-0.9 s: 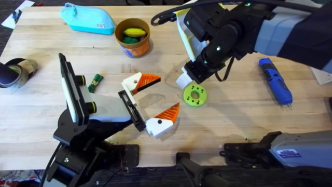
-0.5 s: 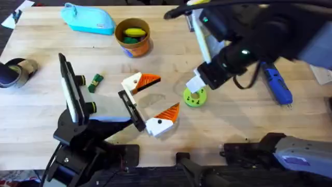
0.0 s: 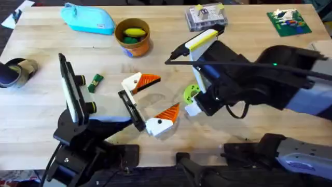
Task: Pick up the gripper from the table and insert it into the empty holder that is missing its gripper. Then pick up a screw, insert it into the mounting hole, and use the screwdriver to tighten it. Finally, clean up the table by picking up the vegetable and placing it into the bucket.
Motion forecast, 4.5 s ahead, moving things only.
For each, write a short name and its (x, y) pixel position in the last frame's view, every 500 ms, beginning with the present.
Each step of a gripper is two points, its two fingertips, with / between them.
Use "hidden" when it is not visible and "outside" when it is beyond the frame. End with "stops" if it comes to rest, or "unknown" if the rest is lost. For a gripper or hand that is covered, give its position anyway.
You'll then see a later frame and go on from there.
robot's right gripper: (192, 107)/(206, 97) (195, 107)/(200, 103) (199, 105)/(199, 105) (195, 74)/(195, 74) (154, 62)/(154, 62) (136, 74)/(136, 74) (138, 80)/(138, 80) (136, 79)/(136, 79) (132, 78)/(132, 78) (135, 80)/(135, 80)

